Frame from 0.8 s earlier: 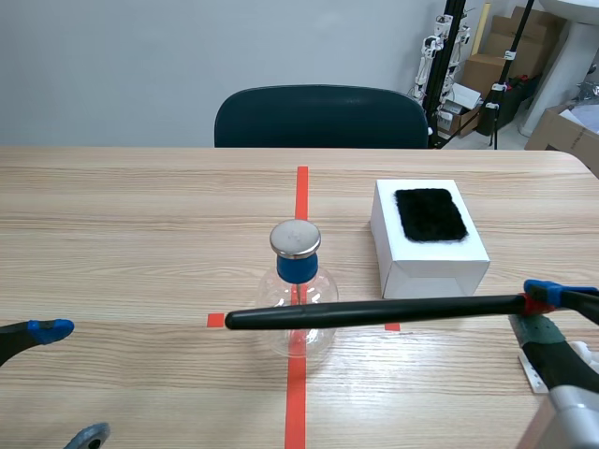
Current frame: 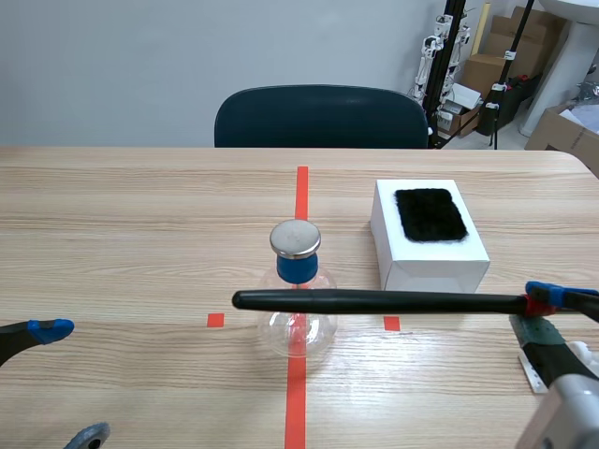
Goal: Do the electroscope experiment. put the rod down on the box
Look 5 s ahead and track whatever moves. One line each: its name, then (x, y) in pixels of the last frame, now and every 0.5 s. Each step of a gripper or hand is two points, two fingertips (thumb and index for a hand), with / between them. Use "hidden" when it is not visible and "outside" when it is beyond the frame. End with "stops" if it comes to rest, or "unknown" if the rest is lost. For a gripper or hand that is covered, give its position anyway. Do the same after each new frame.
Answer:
black rod with red band: (459, 303) hidden hidden hidden (597, 193) (597, 251) (593, 257) (572, 275) (560, 282) (551, 285) (542, 289)
human hand: outside (68, 113)/(76, 117) (65, 114)/(73, 118) (61, 116)/(68, 120) outside outside outside (48, 120)/(53, 125) (59, 119)/(65, 125) (72, 117)/(80, 124) (86, 116)/(94, 124)
robot's right gripper: (519, 314)/(527, 298) outside outside outside outside outside outside (566, 289)/(577, 289) (549, 289)/(559, 289) (539, 290)/(550, 290) (515, 293)/(553, 292)

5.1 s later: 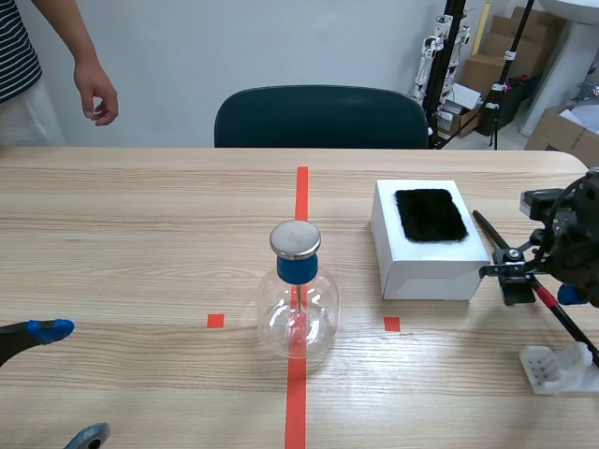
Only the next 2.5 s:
robot's right gripper: (509, 293)/(559, 292) (509, 294)/(587, 290) stops

